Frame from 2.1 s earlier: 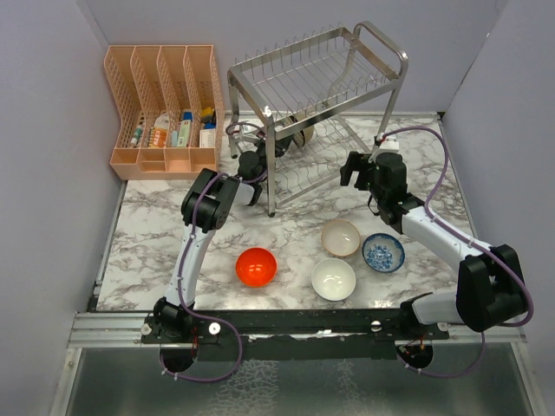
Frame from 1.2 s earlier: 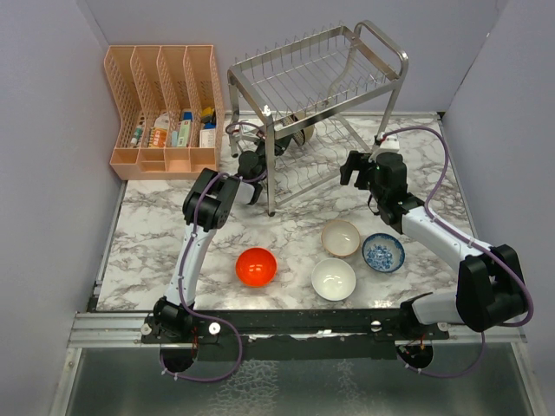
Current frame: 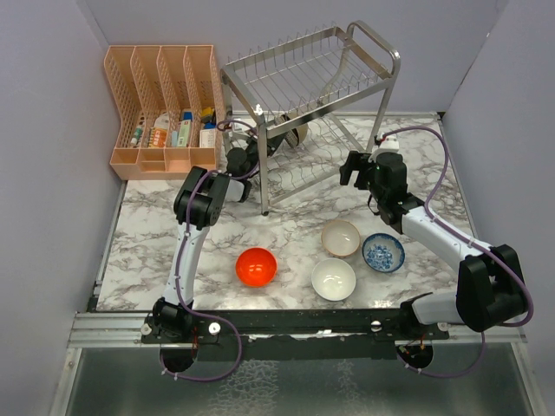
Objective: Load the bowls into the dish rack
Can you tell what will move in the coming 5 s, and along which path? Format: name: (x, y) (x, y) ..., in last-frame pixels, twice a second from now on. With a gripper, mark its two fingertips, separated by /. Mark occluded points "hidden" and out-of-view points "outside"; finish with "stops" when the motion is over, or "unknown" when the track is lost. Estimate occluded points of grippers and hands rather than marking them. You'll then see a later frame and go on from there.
tan bowl with black interior: (297, 129) (297, 129) (296, 131) (296, 133) (295, 133) (291, 135) stops
robot's left gripper: (286, 129)/(286, 129) (286, 132)/(286, 132) (285, 133)/(285, 133) (287, 150)/(294, 148) (282, 152)/(296, 150) (277, 159)/(295, 160) (269, 159)/(289, 161) (255, 155)/(278, 162) (237, 171)/(262, 175) (222, 184)/(250, 184) (211, 189)/(238, 186)
robot's right gripper: (344, 167)/(369, 169) (344, 167)/(369, 169) (344, 167)/(369, 169) (344, 167)/(369, 168) (343, 167)/(368, 168) (341, 168)/(367, 169) (328, 174)/(353, 170) (326, 175)/(350, 170) (323, 176)/(346, 171) (316, 170)/(337, 164) (295, 166)/(315, 159)

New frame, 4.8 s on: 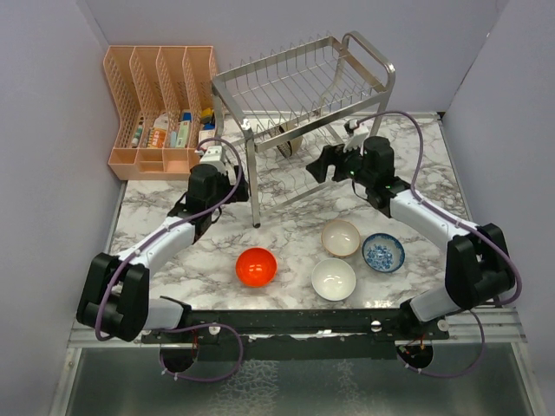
metal two-tier dish rack: (301, 117) (298, 112) (296, 106) (296, 106) (296, 106) (296, 106) (296, 107) (301, 113) (309, 121) (317, 129) (319, 135)
tan bowl with black interior: (291, 140) (289, 134) (287, 129) (287, 128) (287, 128) (287, 128) (288, 129) (292, 133) (299, 140) (306, 148) (310, 153)
dark patterned bowl: (285, 142) (283, 137) (281, 132) (281, 131) (281, 131) (281, 131) (282, 132) (285, 136) (292, 143) (298, 151) (301, 156)
robot's left gripper: (218, 184)/(246, 183) (201, 201)/(228, 194) (200, 202)/(227, 194) (200, 203)/(226, 195) (200, 201)/(226, 193) (200, 201)/(226, 193) (200, 200)/(226, 191) (201, 196)/(227, 188) (201, 198)/(227, 190) (201, 201)/(226, 194) (200, 203)/(225, 195)
robot's right gripper: (308, 166)/(328, 160) (281, 160)/(300, 153) (276, 172)/(295, 166) (278, 165)/(297, 161) (288, 144)/(310, 144) (305, 147)/(328, 146) (323, 151)/(334, 150) (328, 164)/(332, 164) (331, 176)/(334, 177) (330, 192)/(334, 192) (307, 212)/(310, 212)

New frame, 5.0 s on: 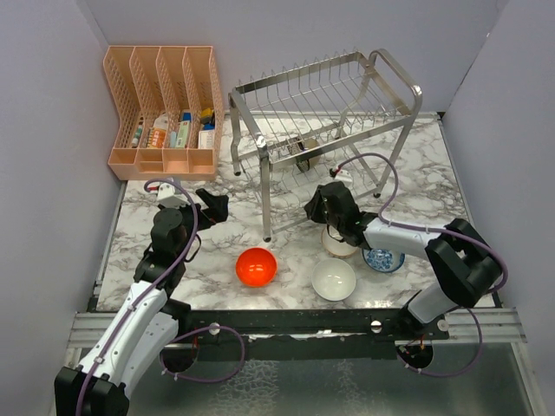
metal two-tier dish rack: (319, 135) (319, 144) (315, 156) (313, 161) stops
tan bowl with black interior: (310, 153) (307, 160) (303, 169) (301, 173) stops
dark patterned bowl: (301, 156) (297, 163) (293, 172) (290, 178) (289, 182) stops
cream bowl with tan rim: (340, 238) (340, 238) (343, 243) (345, 246) stops
robot's right gripper: (308, 211)/(311, 211) (290, 233)/(292, 233) (280, 252)/(282, 252) (279, 252)/(285, 252) (298, 246)/(304, 246) (306, 233)/(312, 233) (301, 229)/(310, 228) (297, 217)/(305, 216) (293, 199)/(300, 197) (287, 187)/(293, 185) (284, 188)/(289, 187)

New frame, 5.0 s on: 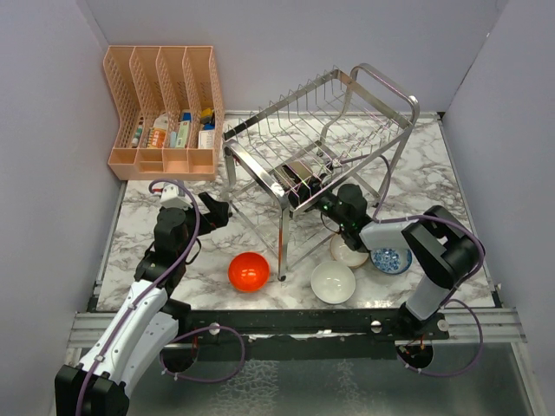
dark patterned bowl: (287, 183) (287, 183) (287, 183) (287, 183) (286, 184) (282, 186) (280, 189) (278, 191) stops
robot's right gripper: (283, 189)/(289, 188) (281, 197)/(286, 196) (288, 190)/(296, 186) (295, 191)/(312, 185) (282, 191)/(295, 182) (274, 185)/(287, 176) (267, 199)/(277, 190) (266, 200)/(277, 190) (270, 198)/(288, 187) (265, 190)/(285, 180) (260, 196)/(278, 185)

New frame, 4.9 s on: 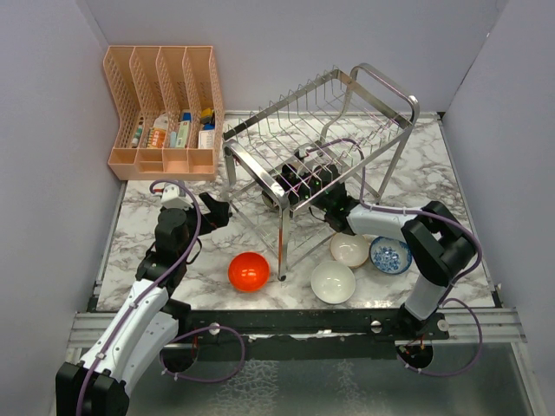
robot's left gripper: (200, 210)/(226, 202) (200, 210)/(226, 202) (200, 210)/(226, 202) (201, 211)/(226, 203) (200, 210)/(226, 203) (200, 210)/(226, 203) (200, 210)/(226, 203) (200, 210)/(226, 202) (203, 208)/(227, 201) (207, 208)/(229, 201) (224, 211)/(239, 204)
robot's right gripper: (263, 192)/(282, 181) (259, 199)/(275, 188) (262, 193)/(283, 183) (262, 186)/(284, 177) (266, 186)/(289, 177) (262, 190)/(285, 180) (261, 193)/(284, 182) (260, 200)/(281, 186) (258, 207)/(277, 192) (260, 212)/(278, 197) (267, 219)/(285, 205)

